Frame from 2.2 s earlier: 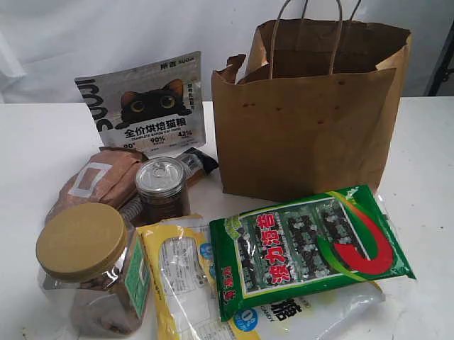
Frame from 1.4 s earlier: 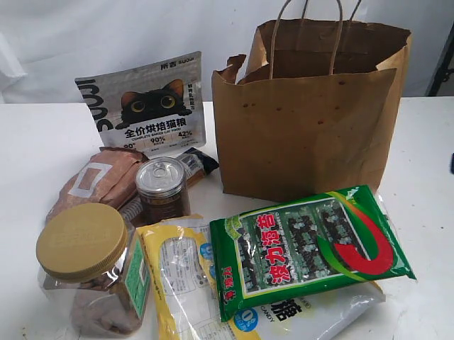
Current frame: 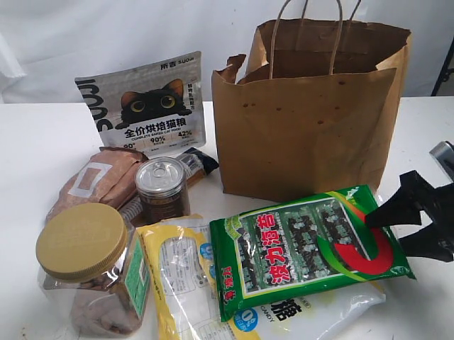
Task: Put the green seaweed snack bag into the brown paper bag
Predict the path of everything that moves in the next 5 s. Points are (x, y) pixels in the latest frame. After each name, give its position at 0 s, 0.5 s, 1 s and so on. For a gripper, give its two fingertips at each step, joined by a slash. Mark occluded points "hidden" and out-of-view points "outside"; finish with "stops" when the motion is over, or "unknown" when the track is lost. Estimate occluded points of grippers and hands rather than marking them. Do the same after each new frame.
green seaweed snack bag: (306, 250) (304, 246) (298, 252) (303, 242) (308, 216) (317, 126) (326, 35) hidden (329, 4) (361, 13) (365, 28)
white and yellow cotton candy bag: (254, 283) (254, 283) (250, 287) (254, 291) (258, 294) (260, 293) stops
robot's right gripper: (370, 229)/(396, 254) (361, 218)/(380, 241) (348, 231)/(368, 254) (357, 246)/(358, 247) (360, 206)/(361, 207) (370, 151)/(370, 151) outside outside outside outside outside

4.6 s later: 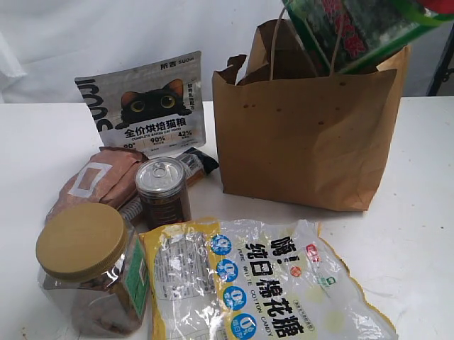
green seaweed snack bag: (369, 16) (364, 31) (354, 54) (323, 102) (312, 113) stops
brown paper bag: (310, 115) (312, 116) (315, 118) (319, 121) stops
robot's right gripper: outside outside (390, 16)/(397, 15) (380, 15)/(401, 13) outside outside outside outside outside stops

